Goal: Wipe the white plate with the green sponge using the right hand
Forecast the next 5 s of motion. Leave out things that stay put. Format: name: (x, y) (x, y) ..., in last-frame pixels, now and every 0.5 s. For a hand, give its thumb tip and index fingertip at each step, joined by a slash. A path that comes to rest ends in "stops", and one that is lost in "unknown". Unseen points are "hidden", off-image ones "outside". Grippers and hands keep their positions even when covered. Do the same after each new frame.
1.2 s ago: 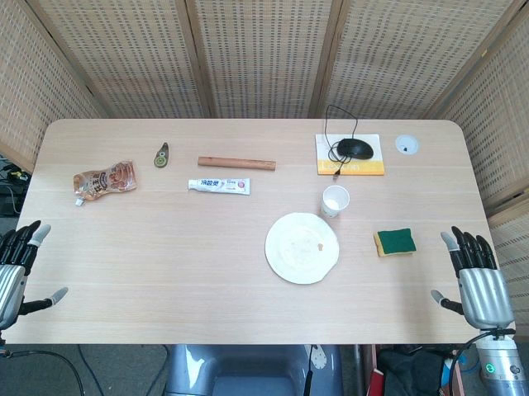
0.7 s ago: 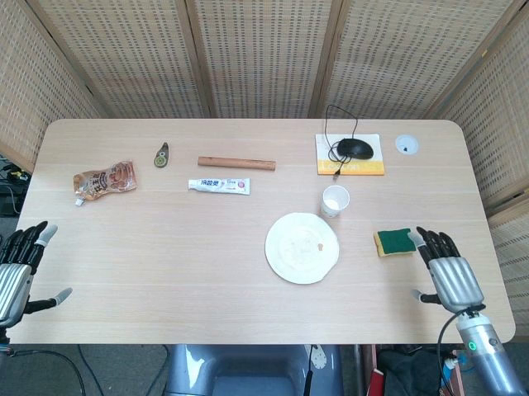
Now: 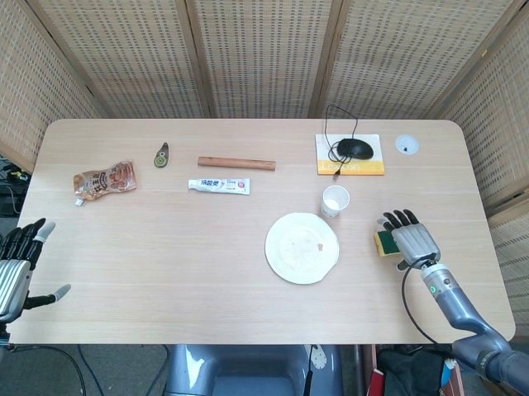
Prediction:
green and yellow sponge: (394, 243) (394, 243) (393, 243) (364, 249) (318, 259) (300, 246) (308, 249) (314, 252) (321, 246) (324, 246) (322, 252)
left robot hand: (69, 285)/(55, 223) (68, 284)/(53, 221) (69, 283)/(53, 220) (70, 284)/(55, 221) (72, 285)/(58, 221) (74, 282)/(60, 219) (74, 282)/(61, 219) (75, 284)/(63, 222) (76, 287)/(64, 224) stops
right robot hand: (397, 269)/(379, 220) (392, 263)/(377, 225) (388, 258)/(376, 226) (360, 262)/(348, 232) (317, 272)/(302, 243) (294, 257)/(285, 229) (301, 257)/(293, 232) (307, 260)/(299, 234) (313, 255)/(306, 229) (316, 255)/(310, 229) (315, 262)/(308, 236)

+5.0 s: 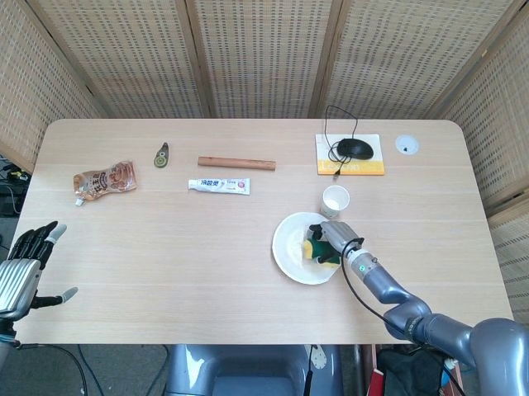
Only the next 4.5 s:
green and yellow sponge: (322, 252) (316, 246) (310, 243) (311, 246) (314, 245) (317, 237) (352, 237) (373, 245) (366, 247) (366, 247)
left robot hand: (77, 289)/(66, 225) (77, 289)/(66, 225) (76, 288)/(65, 225) (76, 289)/(65, 226) (77, 290)/(67, 226) (78, 291)/(68, 226) (79, 293)/(70, 229) (79, 297)/(71, 233) (73, 298)/(61, 235) (65, 298)/(50, 236)
right robot hand: (315, 262)/(308, 236) (310, 256)/(302, 230) (302, 254)/(296, 229) (302, 256)/(298, 231) (304, 255)/(301, 230) (309, 248)/(304, 223) (344, 250)/(339, 223) (369, 263)/(361, 226) (382, 276)/(376, 221) (403, 280)/(406, 224)

